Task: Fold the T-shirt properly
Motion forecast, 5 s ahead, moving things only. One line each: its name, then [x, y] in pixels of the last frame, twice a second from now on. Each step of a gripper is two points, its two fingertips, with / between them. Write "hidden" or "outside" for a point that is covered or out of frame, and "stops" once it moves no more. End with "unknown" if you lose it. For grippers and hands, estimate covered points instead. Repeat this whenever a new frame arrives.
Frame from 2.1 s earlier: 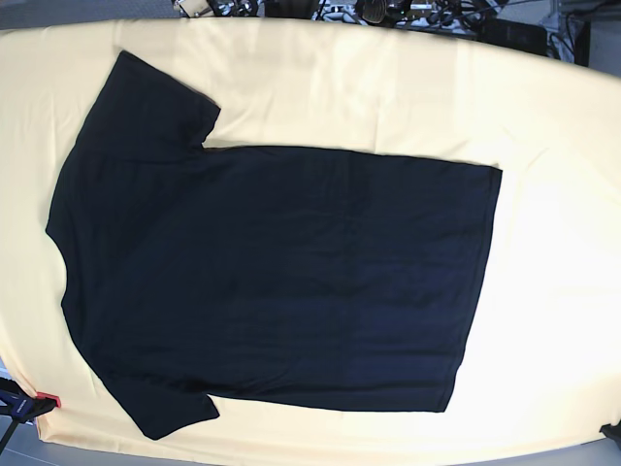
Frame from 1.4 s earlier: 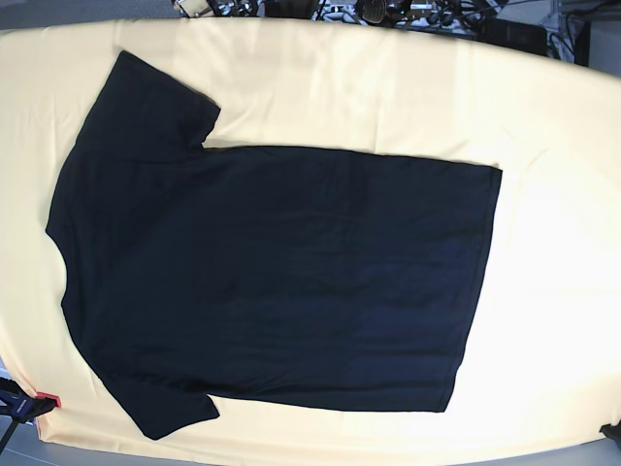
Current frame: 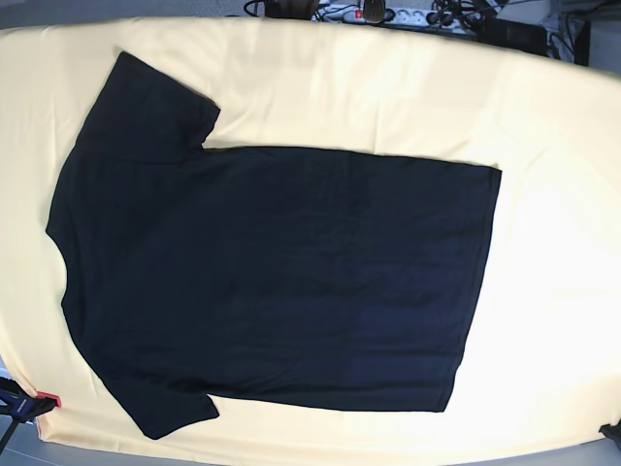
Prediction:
dark navy T-shirt: [254, 264] [254, 264] [254, 264] [254, 264] [254, 264] [254, 265] [253, 265] [252, 265] [252, 267] [251, 256] [254, 215]
robot's left gripper: outside outside [494, 70]/[493, 69] [490, 138]/[489, 137] [509, 187]/[493, 150] [471, 205]/[462, 169] [466, 205]/[465, 202] [465, 205]/[465, 202] [465, 205]/[465, 202] [456, 177]/[456, 175] [472, 126]/[472, 123]
robot's right gripper: outside outside [144, 24]/[143, 25] [173, 92]/[171, 93] [178, 105]/[176, 107] [184, 104]/[183, 105] [184, 104]/[183, 105] [207, 73]/[180, 101] [173, 85]/[151, 107] [107, 105]/[105, 107] [119, 38]/[117, 41]

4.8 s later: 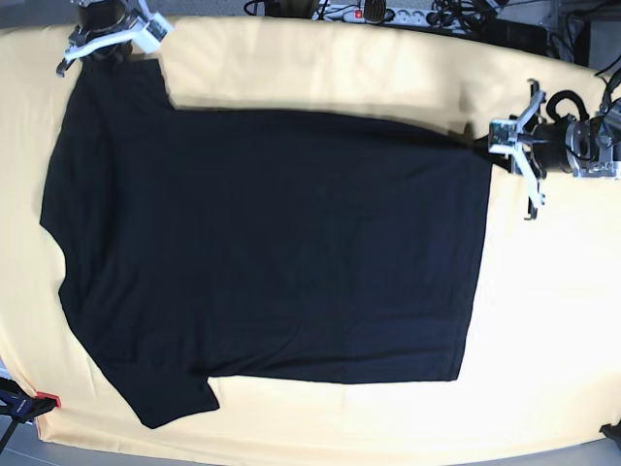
dark navy T-shirt: [249, 238] [260, 180] [258, 206] [256, 223] [254, 224] [253, 226] [253, 226] [253, 228] [252, 231] [249, 229] [246, 189]
robot's left gripper: [465, 155]/[465, 152] [479, 70]/[480, 68] [468, 110]/[468, 108] [432, 188]/[431, 185] [450, 218]/[449, 216] [465, 255]/[437, 216] [441, 161]/[438, 113] [445, 191]/[435, 146] [463, 215]/[448, 175] [454, 202]/[453, 199] [457, 122]/[457, 119]
robot's right gripper: [113, 68]/[111, 70] [116, 0]/[114, 2] [82, 92]/[80, 94] [102, 166]/[100, 169] [100, 173]/[98, 175] [99, 185]/[69, 208] [132, 100]/[109, 130] [124, 112]/[99, 139] [122, 112]/[102, 135] [102, 120]/[100, 123] [86, 84]/[83, 87]

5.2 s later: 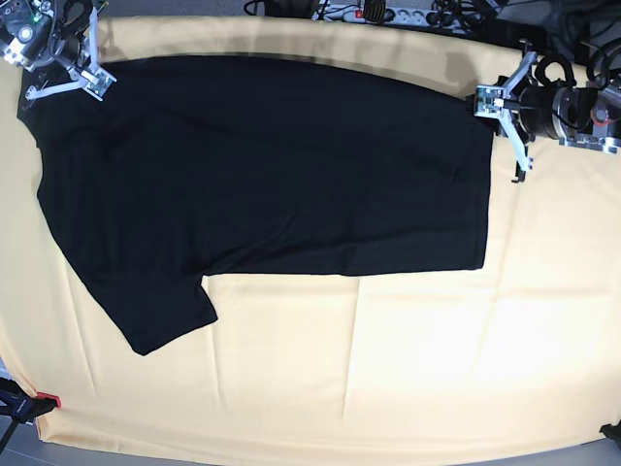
dark navy T-shirt: [245, 170] [246, 149] [247, 144] [247, 144] [247, 144] [248, 144] [249, 145] [249, 146] [249, 146] [257, 178] [269, 230]
robot's left gripper: [459, 108]/[459, 105] [457, 78]/[458, 75] [456, 90]/[460, 49] [510, 243]/[484, 210] [536, 239]/[511, 239] [466, 250]/[446, 249] [447, 253]/[446, 253] [448, 255]/[447, 255] [448, 255]/[448, 255] [459, 296]/[458, 296] [460, 366]/[459, 366]
robot's right gripper: [89, 59]/[86, 62] [89, 35]/[87, 39] [83, 52]/[56, 85] [70, 153]/[32, 178] [49, 202]/[14, 218] [49, 211]/[13, 226] [69, 229]/[36, 239] [83, 272]/[61, 265] [100, 264]/[94, 262] [88, 286]/[86, 285] [99, 333]/[96, 333]

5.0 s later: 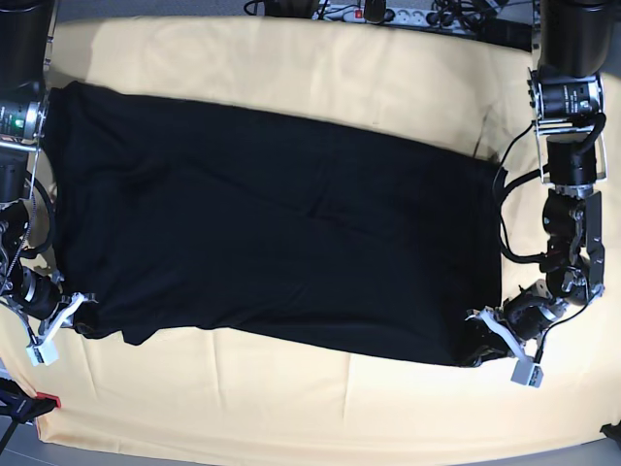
dark navy T-shirt: [269, 230] [257, 217] [246, 192] [244, 189] [244, 189] [244, 189] [244, 189] [246, 187] [248, 181] stops
robot's left gripper: [460, 366]/[459, 366] [451, 315]/[451, 315] [456, 268]/[455, 267] [456, 241]/[455, 240] [458, 220]/[445, 214] [460, 222]/[447, 215] [460, 222]/[447, 215] [459, 222]/[447, 214] [459, 222]/[447, 214] [461, 222]/[448, 214] [505, 243]/[491, 239]
robot's right gripper: [99, 333]/[96, 333] [85, 298]/[82, 299] [80, 259]/[77, 260] [79, 249]/[75, 251] [105, 298]/[82, 307] [126, 281]/[101, 283] [131, 287]/[129, 287] [145, 287]/[144, 288] [138, 196]/[137, 198] [113, 163]/[112, 165] [130, 159]/[116, 181]

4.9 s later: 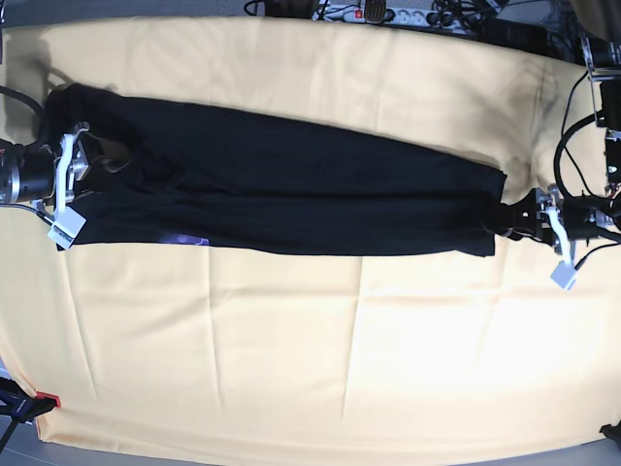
dark navy T-shirt: [248, 181] [248, 181] [248, 181] [268, 184] [324, 192] [301, 190] [281, 189] [276, 187] stops
robot's left gripper: [492, 233]/[478, 228] [518, 239]/[503, 241] [452, 229]/[438, 231] [478, 243]/[476, 243] [537, 254]/[536, 254] [472, 261]/[471, 261] [397, 262]/[396, 262] [374, 250]/[365, 254] [378, 261]/[369, 263] [385, 273]/[378, 276] [435, 275]/[427, 276]
robot's right gripper: [132, 158]/[118, 179] [119, 178]/[104, 200] [118, 179]/[104, 200] [119, 179]/[104, 200] [125, 179]/[110, 200] [164, 175]/[150, 195] stops

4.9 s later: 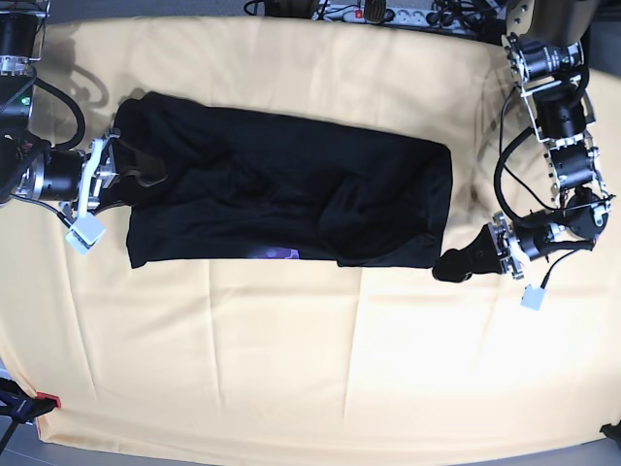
dark navy T-shirt: [275, 186] [273, 186] [272, 186] [270, 186] [263, 183] [253, 178] [265, 180] [270, 182] [270, 185] [272, 187] [279, 190]
robot's left gripper: [441, 279]/[433, 280] [397, 229]/[392, 226] [364, 232]/[363, 231] [339, 235]/[335, 236] [340, 222]/[332, 222] [308, 168]/[299, 155] [404, 222]/[391, 207] [386, 208]/[386, 208] [394, 214]/[394, 214] [394, 211]/[394, 210] [393, 209]/[393, 209]
robot's right gripper: [166, 175]/[152, 195] [166, 175]/[152, 195] [167, 176]/[153, 197] [179, 180]/[164, 200] [184, 180]/[170, 200] [182, 179]/[167, 199] [182, 180]/[167, 200] [182, 183]/[167, 202] [111, 213]/[88, 221] [151, 192]/[138, 192] [181, 207]/[174, 206]

